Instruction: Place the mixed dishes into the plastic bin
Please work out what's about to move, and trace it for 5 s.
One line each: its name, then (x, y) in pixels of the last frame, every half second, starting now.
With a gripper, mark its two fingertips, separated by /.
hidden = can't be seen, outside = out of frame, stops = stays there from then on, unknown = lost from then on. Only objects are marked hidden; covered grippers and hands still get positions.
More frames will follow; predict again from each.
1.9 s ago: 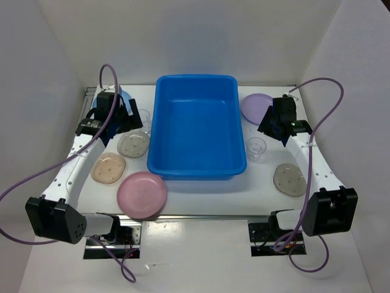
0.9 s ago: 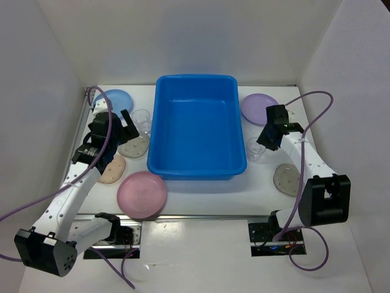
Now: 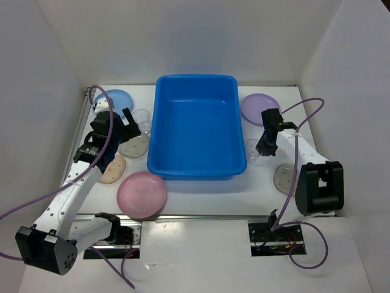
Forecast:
clear plastic cup: (253, 150) (266, 122) (223, 87) (211, 96) (212, 104) stops
clear plastic cup: (143, 121) (143, 121) (143, 121) (143, 121) (143, 121) (143, 121) (143, 121) (143, 121) (142, 118) (143, 66) (194, 88)
robot's left gripper: (117, 132)/(136, 125) (118, 131)/(137, 123) (118, 129)/(138, 122) (117, 130)/(137, 123) (116, 130)/(135, 123) (113, 128)/(131, 120) (117, 117)/(131, 113) (125, 120)/(136, 116) (134, 119)/(134, 119) (132, 68)/(132, 68) (206, 86)/(206, 86)
robot's right gripper: (262, 154)/(262, 154) (277, 124)/(277, 124) (235, 88)/(235, 88) (220, 97)/(220, 97) (219, 101)/(220, 101) (217, 95)/(222, 96) (233, 95)/(238, 96) (233, 105)/(238, 106) (236, 104)/(241, 105) (235, 107)/(240, 108) (237, 117)/(242, 118)

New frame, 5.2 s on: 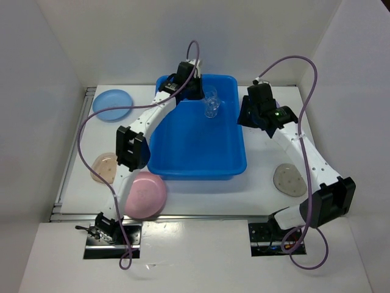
purple plate: (260, 109) (260, 109) (260, 109) (260, 109) (260, 109) (260, 109) (260, 109) (253, 109) (264, 78) (219, 96) (192, 129)
robot's left gripper: (204, 96)/(204, 96) (204, 90)/(204, 90) (204, 95)/(204, 95) (198, 90)/(211, 89) (188, 65)/(205, 65) (167, 94)/(184, 93) (165, 89)/(183, 88) (163, 91)/(181, 91) (163, 91)/(180, 90) (150, 88)/(169, 88) (88, 97)/(106, 90)
robot's right gripper: (239, 120)/(244, 121) (242, 123)/(247, 124) (242, 124)/(247, 125) (244, 122)/(251, 124) (271, 126)/(276, 130) (268, 118)/(272, 121) (268, 124)/(270, 127) (266, 122)/(266, 122) (279, 93)/(279, 93) (246, 95)/(246, 95) (216, 133)/(216, 133)

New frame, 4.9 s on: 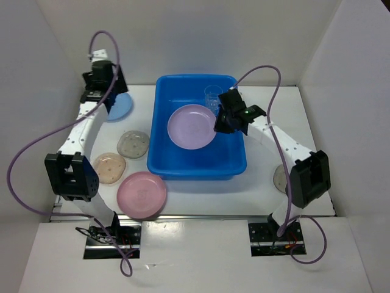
purple plate: (192, 126) (192, 138) (194, 142) (194, 142) (194, 142) (194, 142) (194, 142) (194, 142) (194, 142) (197, 138) hidden
light blue plate: (113, 104) (113, 104) (113, 104) (114, 104) (116, 101) (116, 100) (103, 59) (186, 102) (194, 125) (194, 135) (196, 136)
robot's left gripper: (101, 89)/(121, 84) (99, 119)/(115, 113) (85, 122)/(98, 114) (93, 120)/(100, 114) (97, 112)/(101, 108) (101, 110)/(101, 110) (83, 72)/(83, 72) (170, 101)/(170, 101) (173, 119)/(173, 119) (169, 126)/(179, 126) (162, 102)/(179, 102)
robot's right gripper: (216, 129)/(216, 129) (213, 136)/(214, 136) (211, 135)/(213, 135) (213, 121)/(215, 122) (214, 123)/(216, 124) (215, 123)/(217, 123) (214, 126)/(216, 127) (224, 119)/(228, 120) (230, 123)/(234, 124) (230, 123)/(234, 124) (195, 145)/(199, 145)

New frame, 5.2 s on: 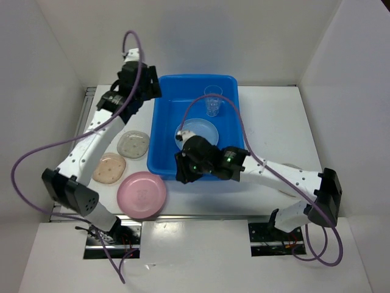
pink plate: (141, 195) (141, 195) (141, 195) (141, 195) (141, 195) (141, 194) (137, 188) (135, 177) (135, 174) stops
translucent amber dish: (108, 168) (108, 168) (108, 168) (108, 168) (108, 168) (108, 168) (107, 167) (100, 163) stops
robot's left gripper: (139, 90)/(158, 87) (110, 144)/(125, 141) (110, 157)/(126, 153) (122, 173)/(133, 165) (125, 185)/(135, 177) (129, 183)/(139, 176) (131, 179)/(141, 173) (128, 164)/(139, 159) (120, 151)/(129, 147) (110, 165)/(121, 162) (119, 179)/(126, 172)
robot's right gripper: (177, 178)/(182, 176) (185, 193)/(190, 191) (199, 181)/(205, 179) (209, 181)/(216, 179) (214, 182)/(218, 181) (211, 193)/(214, 192) (210, 193)/(214, 192) (207, 195)/(211, 194) (204, 195)/(208, 194) (207, 196)/(211, 195) (210, 194)/(215, 192)

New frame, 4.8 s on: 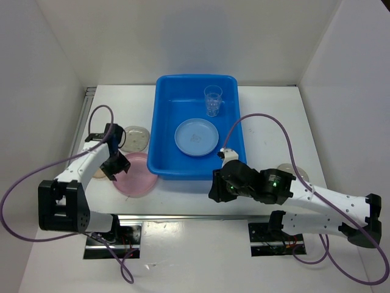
pink plate: (135, 174) (135, 174) (135, 174) (135, 174) (138, 162) (130, 134) (166, 116) (197, 110) (197, 131) (197, 136) (193, 136)
blue plastic bin: (197, 127) (197, 127) (197, 127) (197, 127) (203, 128) (205, 128) (206, 128) (206, 128) (204, 128) (199, 128) (194, 128)
robot's left gripper: (116, 179)/(125, 173) (119, 186)/(125, 178) (129, 193)/(135, 185) (134, 199)/(137, 192) (137, 190)/(137, 190) (124, 165)/(124, 165) (155, 130)/(155, 130) (179, 122)/(179, 122) (176, 135)/(176, 135) (173, 129)/(183, 126) (121, 91)/(131, 85)
robot's right gripper: (209, 195)/(214, 193) (209, 191)/(214, 189) (209, 190)/(214, 188) (209, 189)/(214, 187) (209, 189)/(214, 187) (208, 186)/(213, 184) (221, 138)/(229, 139) (266, 120)/(272, 123) (260, 140)/(266, 142) (248, 148)/(253, 150) (248, 139)/(256, 142)

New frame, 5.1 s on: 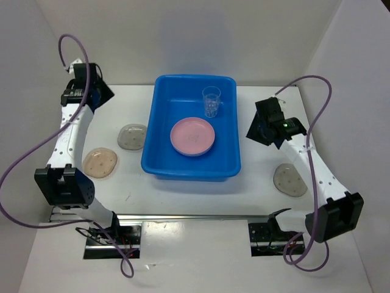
translucent grey dish: (133, 137) (133, 137) (133, 137) (130, 133) (132, 125) (126, 100) (160, 88) (191, 127) (191, 138) stops
robot's left gripper: (103, 101)/(112, 94) (106, 132)/(115, 127) (112, 137)/(119, 135) (116, 140)/(121, 139) (121, 135)/(121, 135) (103, 100)/(103, 100) (147, 89)/(147, 89) (176, 126)/(176, 126) (169, 128)/(182, 127) (81, 119)/(97, 110) (85, 153)/(100, 145)
robot's right gripper: (250, 136)/(258, 139) (252, 146)/(259, 149) (252, 146)/(260, 149) (253, 143)/(261, 147) (254, 142)/(262, 146) (253, 142)/(261, 145) (253, 141)/(261, 144) (253, 141)/(261, 143) (253, 137)/(261, 140) (249, 136)/(258, 139) (249, 138)/(258, 141)

